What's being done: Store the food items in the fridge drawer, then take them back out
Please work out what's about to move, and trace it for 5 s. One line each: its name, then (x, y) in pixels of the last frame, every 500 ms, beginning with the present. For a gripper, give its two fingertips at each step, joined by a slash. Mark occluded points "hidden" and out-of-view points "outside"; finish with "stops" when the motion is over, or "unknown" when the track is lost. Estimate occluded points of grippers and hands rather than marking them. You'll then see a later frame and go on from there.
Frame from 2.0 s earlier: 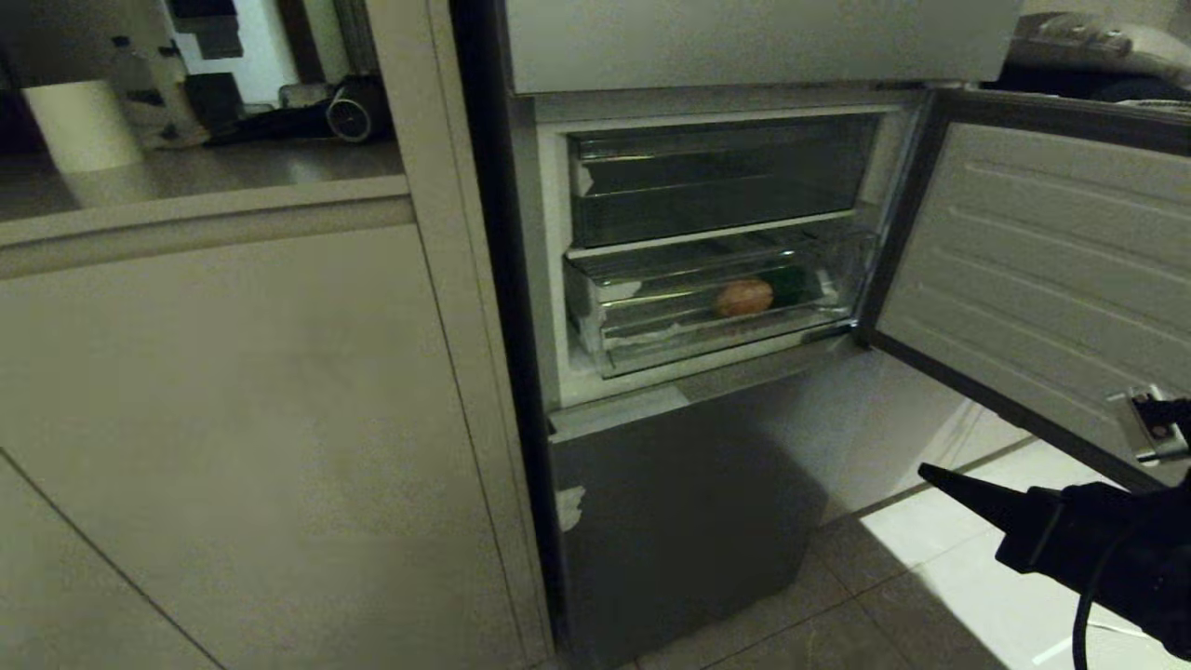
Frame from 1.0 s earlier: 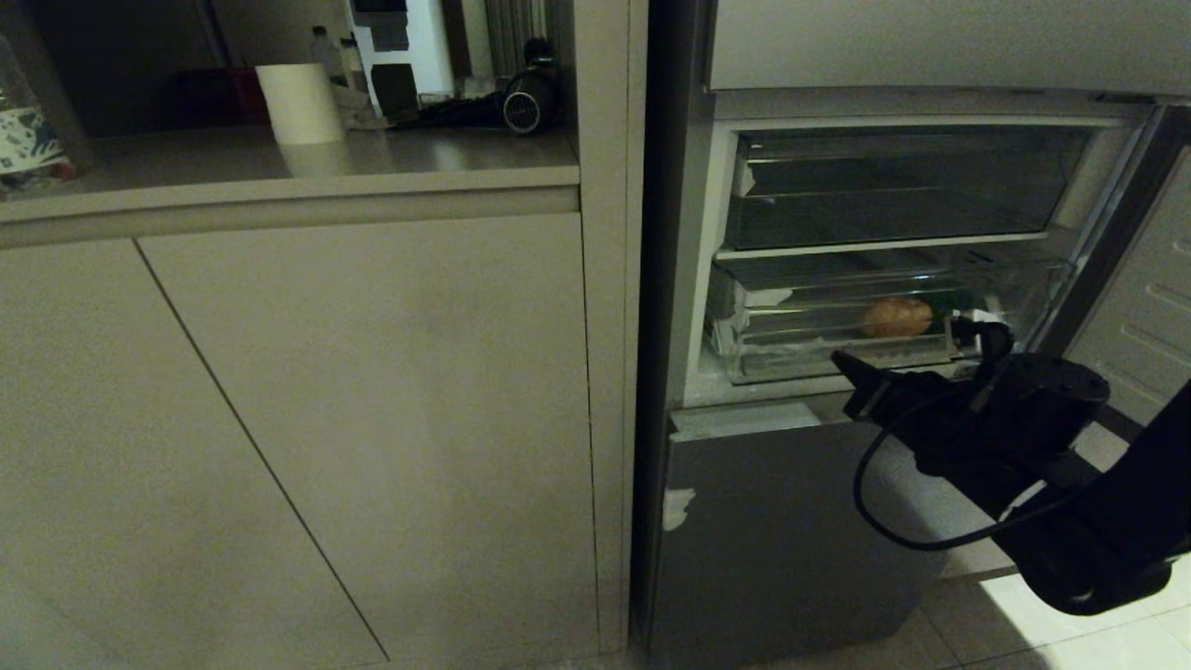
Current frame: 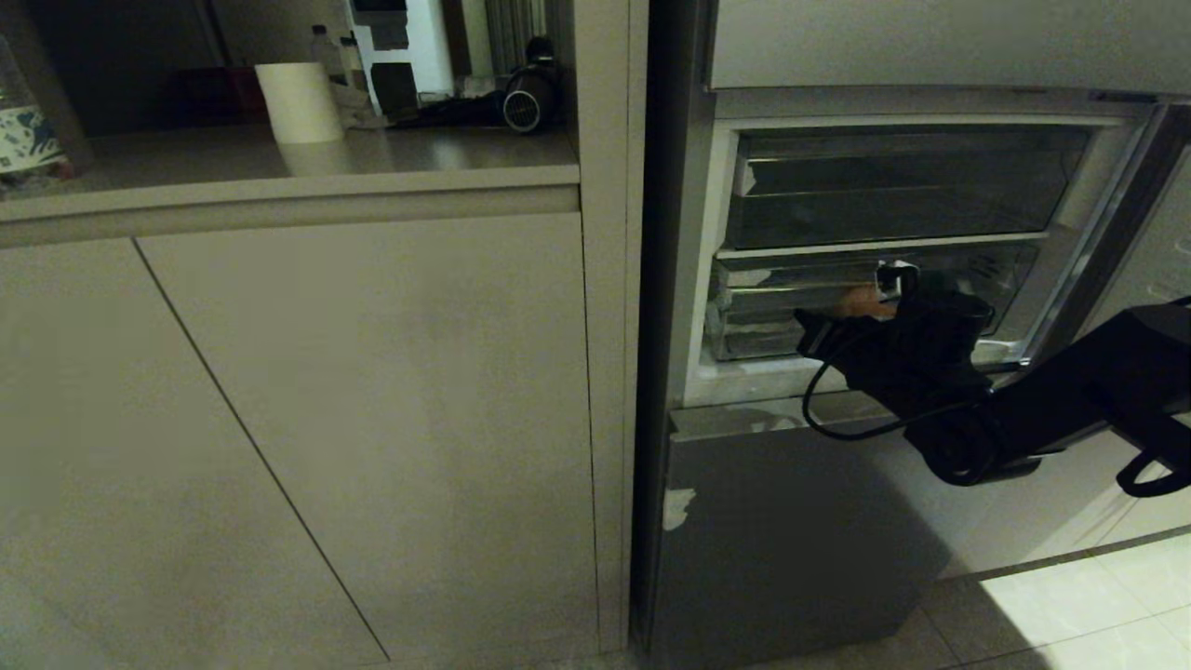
silver fridge door: (1135, 266) (1131, 266) (1068, 266) (971, 261) (874, 256) stops
clear plastic fridge drawer: (869, 301) (861, 301) (744, 290) (585, 299) (427, 308) (409, 309) stops
orange-brown potato: (871, 301) (864, 301) (759, 289) (619, 291) (478, 294) (461, 294) stops
green bell pepper: (923, 292) (915, 291) (802, 277) (658, 276) (514, 274) (497, 274) stops
right gripper: (795, 314)/(800, 309) (830, 351)/(836, 347) (888, 396)/(893, 391) (906, 423)/(912, 418) (924, 451)/(930, 445) (1004, 489)/(1009, 483) outside outside outside outside outside

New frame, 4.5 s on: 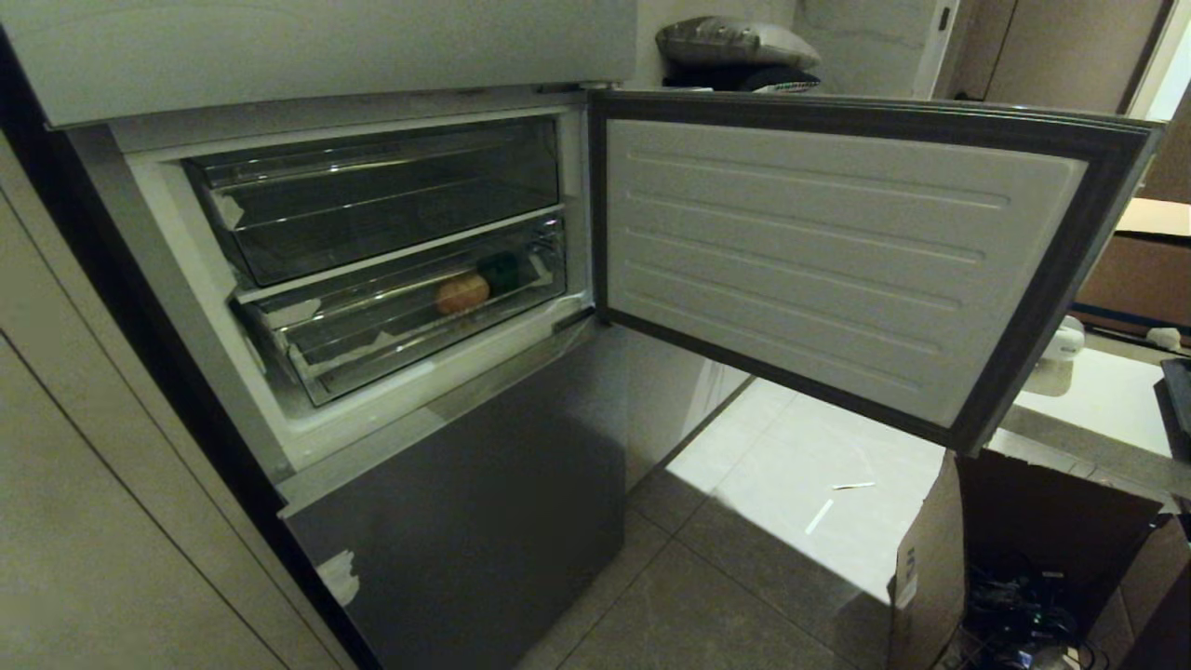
silver fridge door: (865, 255) (865, 255) (865, 255) (866, 255) (869, 259) (877, 271) (866, 294) (771, 319) (571, 332) (483, 339) (497, 339)
right gripper: outside outside outside (1108, 244)/(1114, 238) (1089, 271)/(1095, 264) (1058, 296)/(1063, 288) (989, 317)/(995, 310) (863, 335)/(869, 328) (694, 300)/(700, 292) (585, 324)/(591, 317) (596, 334)/(603, 327)

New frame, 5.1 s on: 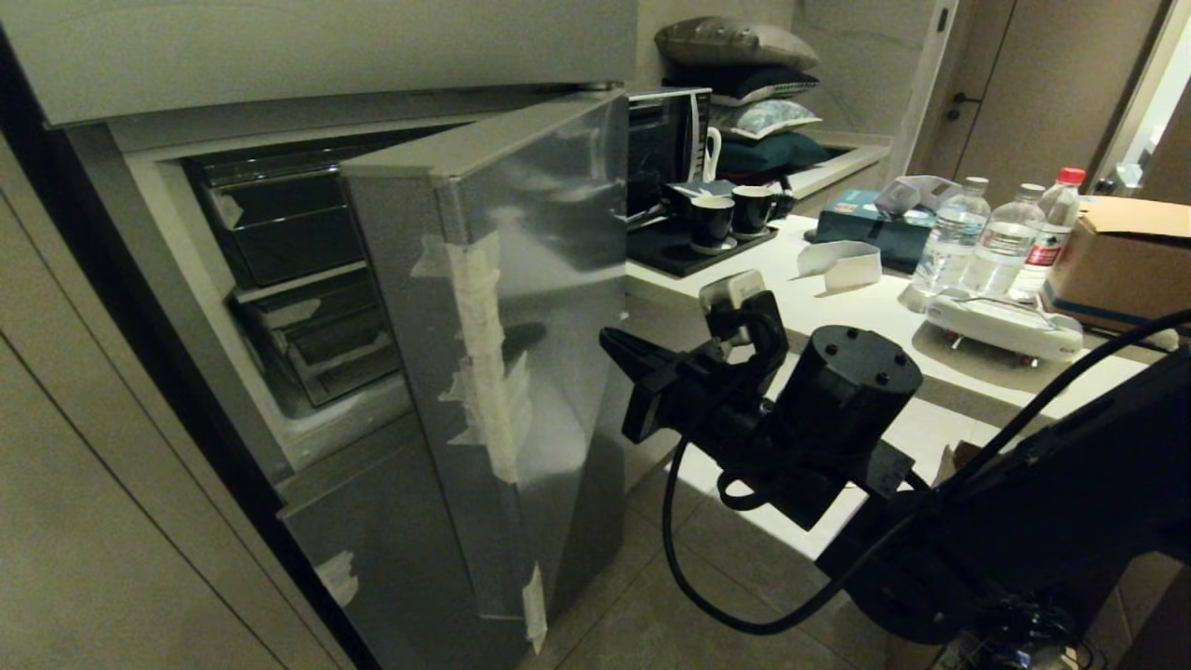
silver fridge door: (501, 339) (598, 289) (649, 270) (688, 259) (722, 249) stops
clear plastic fridge drawer: (409, 309) (547, 298) hidden hidden hidden hidden hidden hidden hidden hidden hidden
right gripper: (599, 337)/(607, 329) (607, 343)/(614, 336) (624, 340)/(632, 334) (644, 335)/(651, 329) (675, 341)/(683, 335) (810, 422)/(817, 414) (981, 501)/(988, 493) outside outside outside outside

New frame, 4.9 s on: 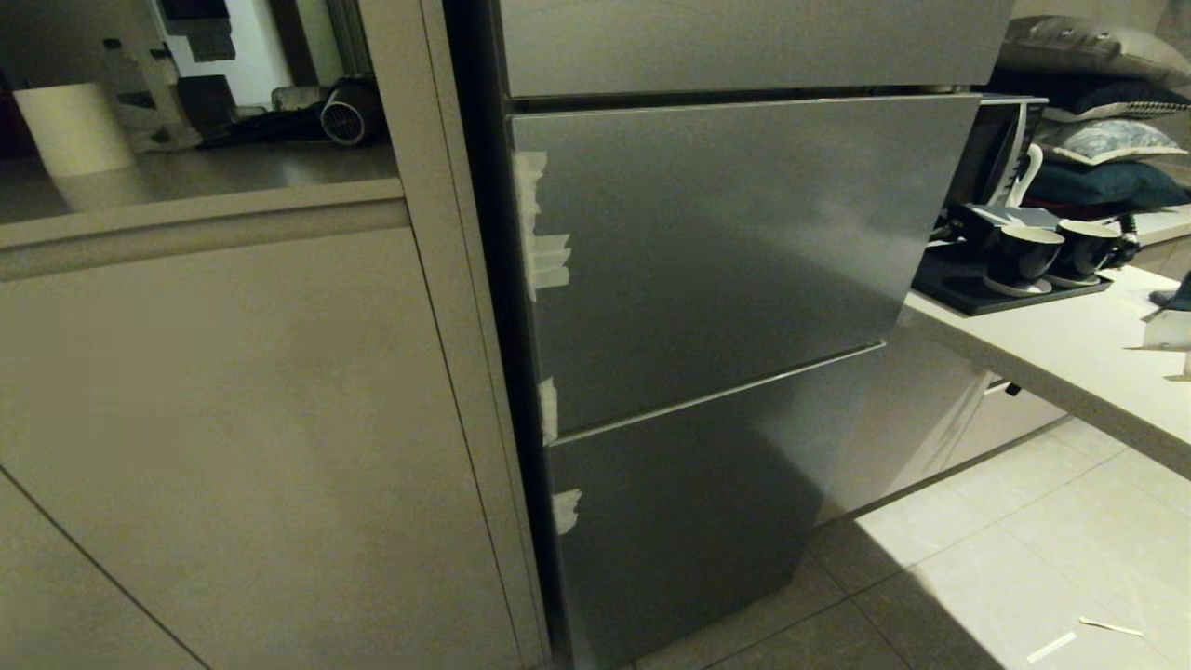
left gripper: outside outside outside outside outside (318, 408)/(311, 396) (396, 274)/(391, 264) (479, 253)/(473, 245) (517, 247)/(512, 240) (525, 244)/(521, 237) (534, 249)/(530, 242)

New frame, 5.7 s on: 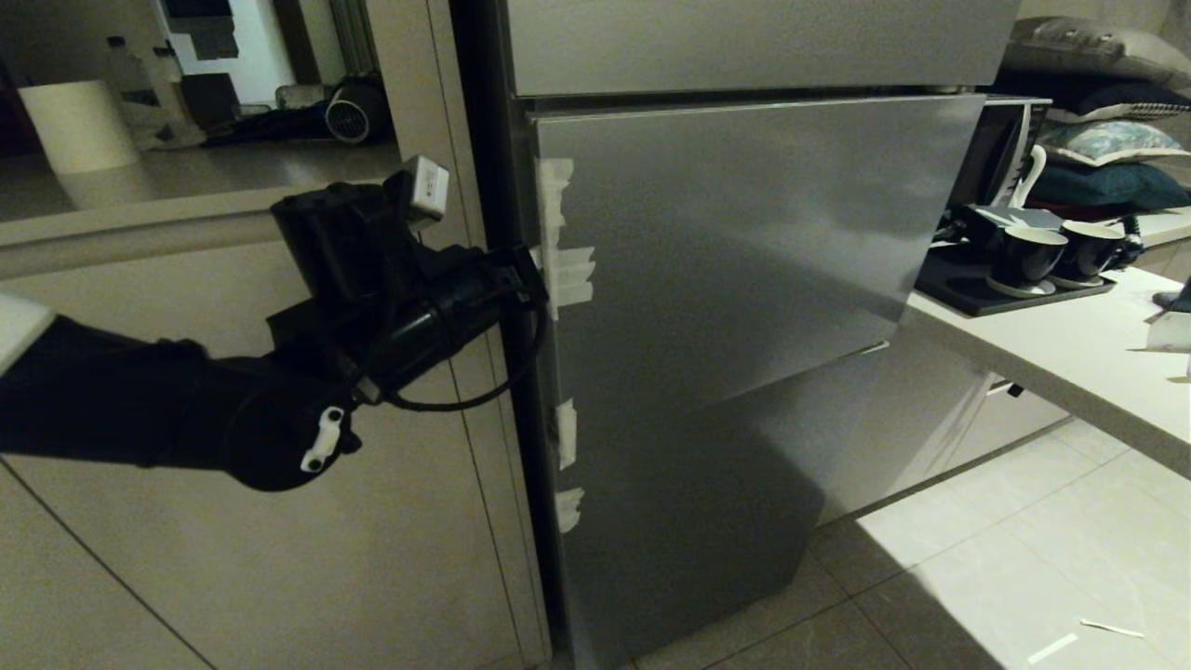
silver fridge door: (737, 264) (832, 295) (927, 325) (1017, 352) (1029, 323) (1041, 294) (1048, 281) stops
left gripper: (547, 259)/(542, 251) (566, 293)/(559, 284) (584, 327)/(577, 316) (601, 359)/(594, 346) outside outside outside outside outside outside outside

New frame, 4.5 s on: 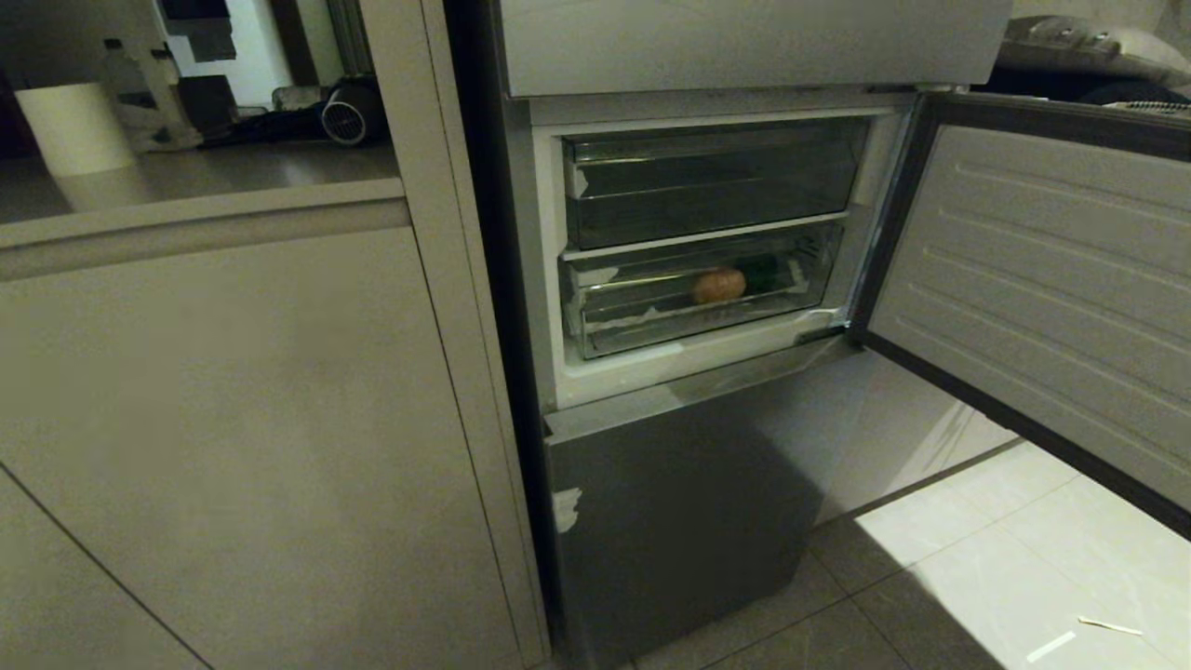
silver fridge door: (1048, 285) (1048, 285) (1048, 285) (1048, 285) (1048, 285) (1048, 285) (1051, 285) (1079, 290) (1106, 295) (1124, 298) (1124, 298)
clear plastic fridge drawer: (700, 289) (700, 289) (700, 289) (700, 289) (700, 289) (700, 289) (707, 289) (761, 293) (816, 297) (852, 300) (852, 300)
orange-brown potato: (718, 285) (718, 285) (718, 285) (718, 285) (718, 285) (718, 285) (725, 286) (775, 292) (825, 298) (858, 301) (858, 301)
green bell pepper: (759, 274) (759, 274) (759, 274) (759, 274) (759, 274) (759, 274) (766, 274) (819, 280) (871, 286) (906, 290) (906, 290)

